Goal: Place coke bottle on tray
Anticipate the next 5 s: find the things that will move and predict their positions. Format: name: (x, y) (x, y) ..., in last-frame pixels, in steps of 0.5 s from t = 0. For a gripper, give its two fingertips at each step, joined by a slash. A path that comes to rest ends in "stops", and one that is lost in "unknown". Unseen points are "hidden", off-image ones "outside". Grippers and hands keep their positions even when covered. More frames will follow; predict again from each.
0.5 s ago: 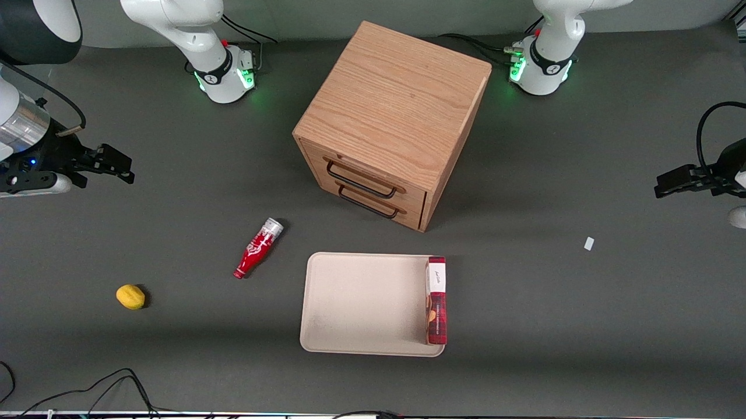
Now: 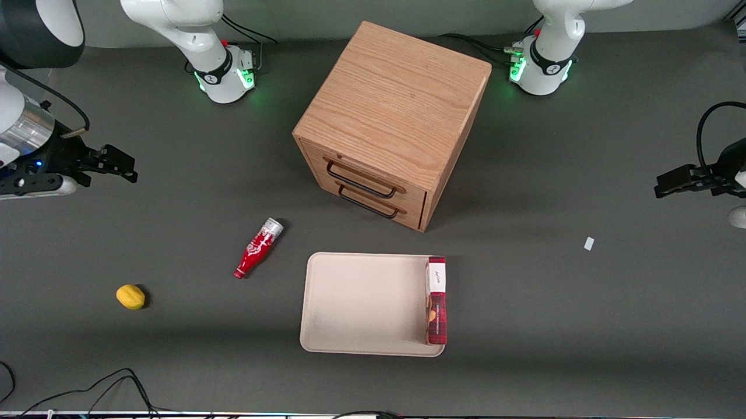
red coke bottle: (259, 247) (259, 247) (259, 247) (259, 247) (259, 247) (258, 249) (255, 254) (245, 261) (242, 272) (287, 292) (320, 307)
gripper: (93, 183)/(135, 180) (133, 206)/(172, 207) (194, 241)/(226, 247) (235, 245)/(262, 256) (246, 242)/(271, 254) (253, 244)/(268, 251) (253, 247)/(268, 254) (241, 256)/(258, 263) (236, 269)/(257, 273) (278, 290)/(301, 289) (308, 307)/(328, 304)

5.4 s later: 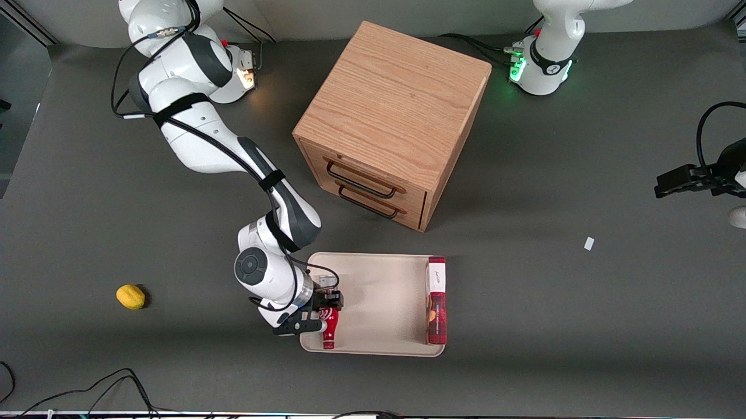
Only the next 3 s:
gripper: (322, 310)/(340, 308) (321, 312)/(340, 310) (313, 313)/(343, 310) (307, 318)/(338, 314) (228, 286)/(266, 282) (155, 220)/(196, 219) (112, 174)/(155, 173)

